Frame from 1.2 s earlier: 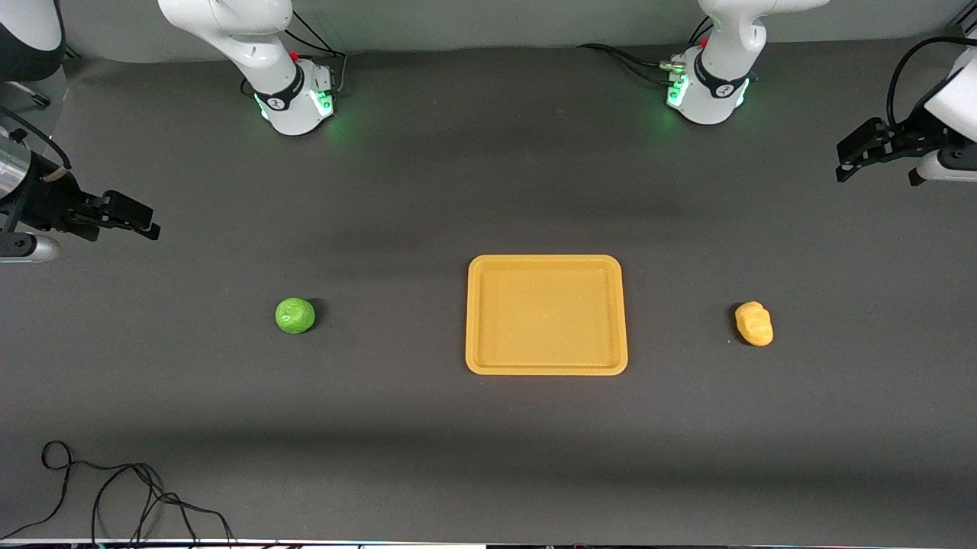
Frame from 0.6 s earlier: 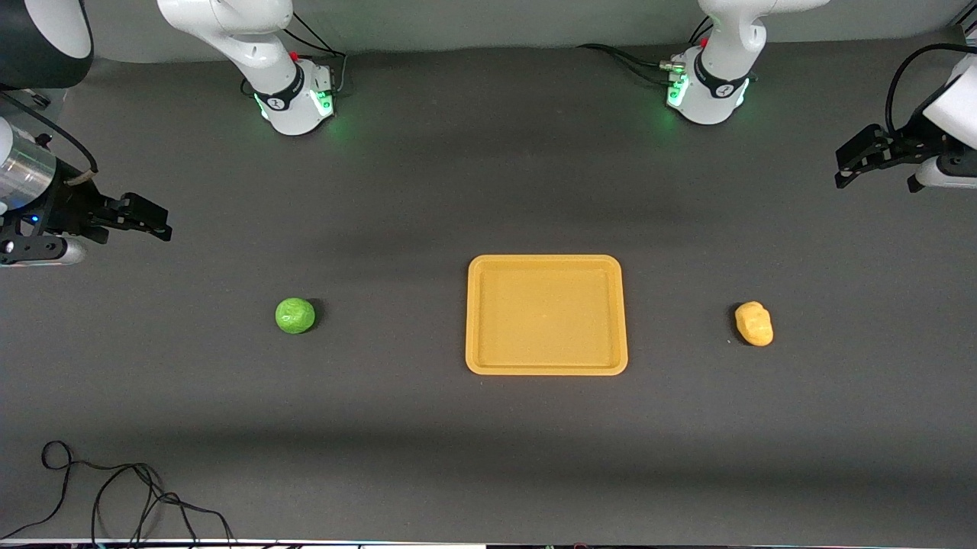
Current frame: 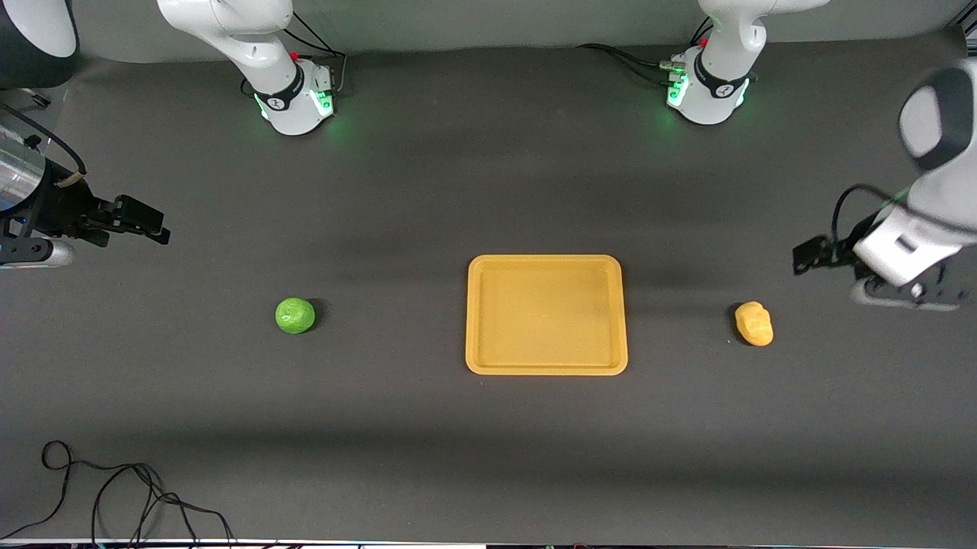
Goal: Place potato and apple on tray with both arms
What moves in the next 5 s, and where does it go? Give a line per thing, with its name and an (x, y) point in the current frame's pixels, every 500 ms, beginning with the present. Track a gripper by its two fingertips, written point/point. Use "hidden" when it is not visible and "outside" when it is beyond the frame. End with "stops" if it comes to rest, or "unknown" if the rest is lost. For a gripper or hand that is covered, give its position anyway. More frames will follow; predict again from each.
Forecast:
green apple: (295, 316) (295, 316) (295, 316) (295, 316) (295, 316) (295, 316) (295, 316) (313, 313) (363, 305) (413, 298) (465, 302)
yellow potato: (753, 323) (753, 323) (753, 323) (753, 323) (742, 317) (725, 307) hidden hidden hidden (594, 296) (594, 296)
robot's left gripper: (796, 272)/(852, 276) (751, 319)/(796, 322) (741, 323)/(783, 324) (736, 324)/(776, 324) (741, 323)/(768, 323) (667, 299)/(697, 297) (602, 288)/(630, 283) (581, 295)/(607, 290) (574, 300)/(613, 293) (625, 294)/(673, 291) (745, 266)/(802, 268)
robot's right gripper: (110, 241)/(166, 239) (113, 242)/(168, 240) (146, 267)/(199, 260) (200, 304)/(247, 299) (268, 303)/(308, 298) (267, 305)/(308, 301) (270, 314)/(309, 313) (276, 323)/(306, 323) (281, 307)/(314, 308) (385, 297)/(419, 303) (490, 299)/(522, 306)

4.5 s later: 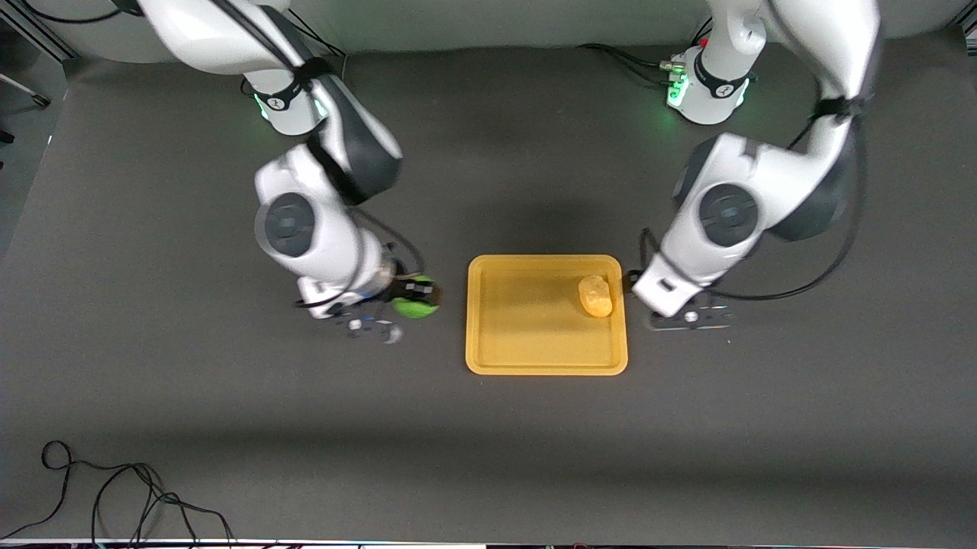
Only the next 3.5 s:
green apple: (417, 297) (468, 303) (520, 308) stops
robot's left gripper: (634, 292)/(683, 289) (753, 263)/(811, 266) (824, 204)/(890, 208) (817, 207)/(881, 212) stops
robot's right gripper: (396, 295)/(430, 302) (493, 299)/(524, 306) (508, 302)/(537, 308) (497, 307)/(532, 314) (445, 311)/(490, 321) (295, 301)/(346, 308) (201, 252)/(257, 260) (117, 216)/(175, 223)

